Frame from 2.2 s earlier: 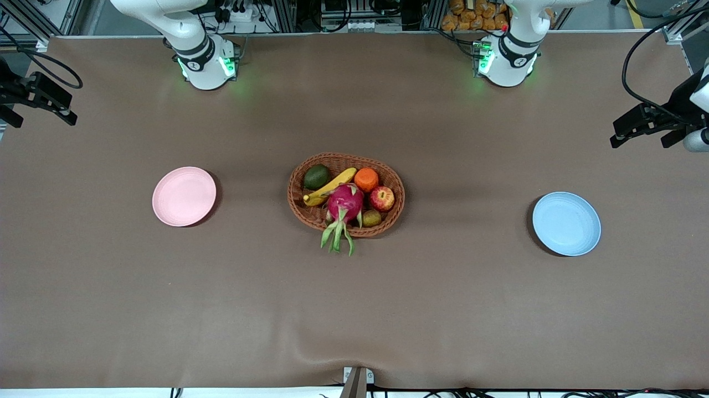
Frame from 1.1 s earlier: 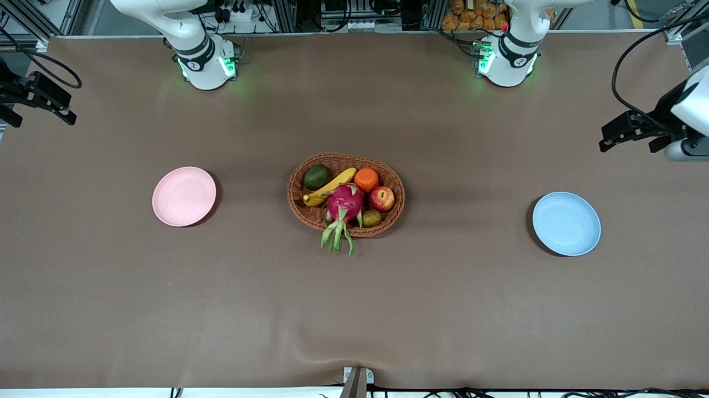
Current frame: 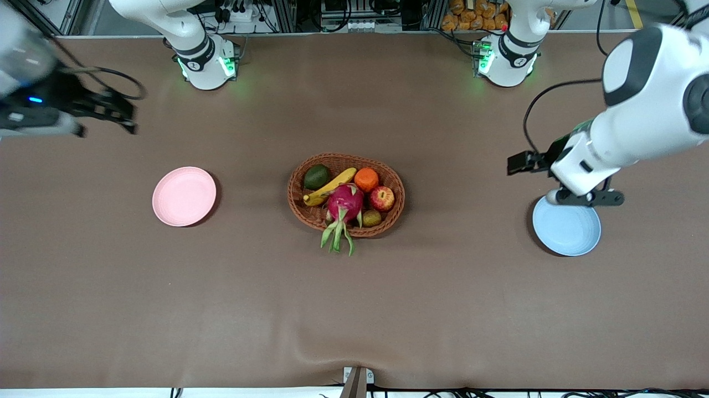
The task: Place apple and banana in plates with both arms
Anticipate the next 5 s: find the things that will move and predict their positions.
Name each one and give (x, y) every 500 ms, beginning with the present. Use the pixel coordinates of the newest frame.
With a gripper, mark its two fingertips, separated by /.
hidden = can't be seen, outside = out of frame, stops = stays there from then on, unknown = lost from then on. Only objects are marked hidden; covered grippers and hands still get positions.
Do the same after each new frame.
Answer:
red apple: (382, 199) (382, 199) (382, 199) (382, 199) (382, 199) hidden hidden hidden hidden (451, 196) (513, 204)
robot's left gripper: (510, 172)/(547, 173) (442, 189)/(476, 184) (410, 195)/(442, 189) (388, 201)/(417, 193) (374, 204)/(402, 196) (370, 203)/(397, 194) (367, 202)/(394, 195) (369, 202)/(389, 196) (379, 193)/(401, 187) (446, 202)/(470, 196) (502, 203)/(528, 201)
robot's right gripper: (89, 134)/(135, 131) (185, 156)/(226, 161) (222, 166)/(258, 178) (218, 170)/(253, 183) (216, 170)/(252, 183) (216, 170)/(252, 183) (216, 171)/(252, 184) (217, 172)/(253, 185) (218, 172)/(253, 186) (253, 183)/(281, 203) (272, 186)/(296, 207)

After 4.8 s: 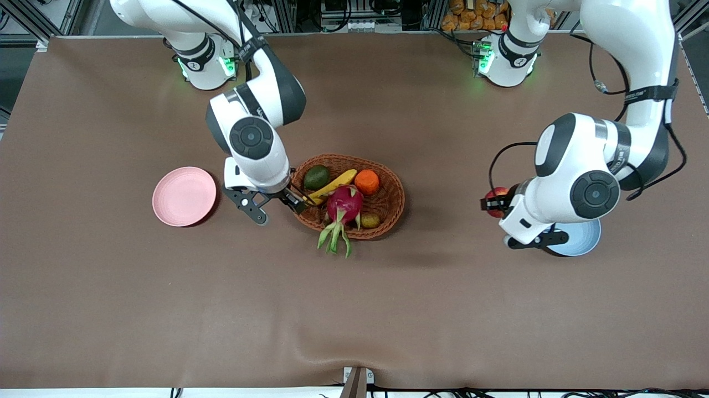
red apple: (498, 202) (542, 207) (556, 211) (564, 215) stops
yellow banana: (331, 186) (331, 186) (331, 186) (331, 186) (331, 186) (331, 186) (331, 186) (333, 185) (314, 167) (238, 169) (195, 174)
robot's left gripper: (488, 204)/(513, 201) (536, 207)/(560, 207) (562, 205)/(584, 208) (563, 214)/(583, 217) (558, 216)/(582, 220) (572, 222)/(602, 229) (576, 217)/(612, 224) (577, 198)/(617, 203) (621, 158)/(663, 159) (649, 105)/(696, 102) (647, 106)/(693, 103)
robot's right gripper: (268, 186)/(293, 207) (285, 188)/(305, 206) (296, 188)/(312, 202) (297, 193)/(310, 206) (298, 194)/(310, 206) (300, 196)/(308, 204) (303, 199)/(306, 202) (304, 199)/(307, 203) (283, 181)/(288, 185) (203, 194)/(209, 197) (146, 197)/(153, 199)

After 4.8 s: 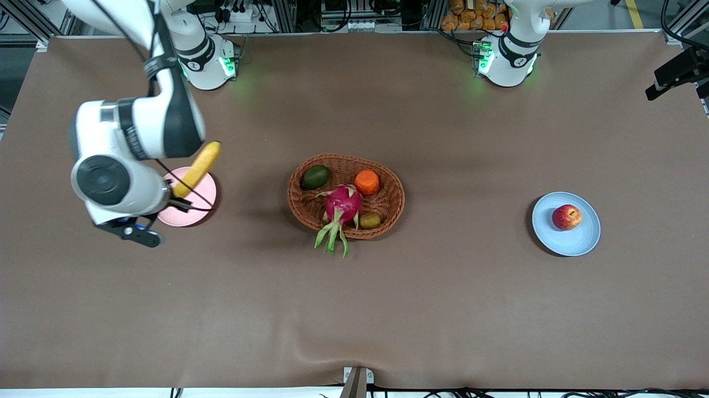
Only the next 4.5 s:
yellow banana: (196, 171) (193, 176) (190, 182) (187, 187) stops
robot's left gripper: (649, 97)/(697, 94) (651, 110)/(699, 106) (641, 113)/(688, 109) (638, 114)/(686, 111) (635, 115)/(682, 112) stops
robot's right gripper: (169, 197)/(175, 200) (145, 199)/(151, 200) (159, 207)/(164, 208) (155, 211)/(173, 215) (114, 189)/(153, 199) (48, 169)/(93, 172) outside/(17, 134) outside/(43, 127) (20, 132)/(70, 129) (18, 128)/(68, 125)

